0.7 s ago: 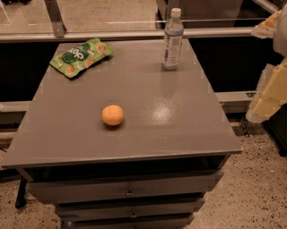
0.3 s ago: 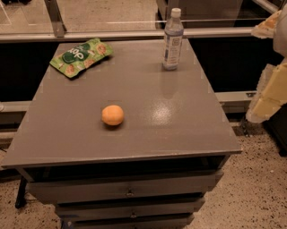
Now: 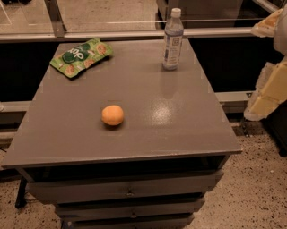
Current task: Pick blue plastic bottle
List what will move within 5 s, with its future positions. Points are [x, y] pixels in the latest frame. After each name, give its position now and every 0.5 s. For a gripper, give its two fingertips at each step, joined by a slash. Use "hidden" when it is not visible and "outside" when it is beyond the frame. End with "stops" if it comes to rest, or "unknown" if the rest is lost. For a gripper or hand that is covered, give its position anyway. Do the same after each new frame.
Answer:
robot gripper: [249, 117]/[252, 31] [226, 115]/[238, 41] [201, 107]/[220, 44] [179, 97]/[205, 44] [169, 91]/[198, 44] [163, 87]/[195, 45] [160, 80]/[196, 47] [155, 71]/[194, 47] [149, 61]/[185, 42] [150, 53]/[176, 40] [156, 50]/[174, 41]

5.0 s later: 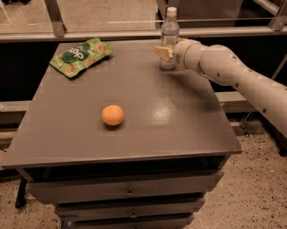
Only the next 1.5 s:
clear blue plastic bottle: [170, 41] [170, 39] [170, 33] [171, 27]
robot gripper: [156, 50]/[174, 41] [157, 48]/[175, 40] [157, 42]/[176, 34] [157, 38]/[177, 29]

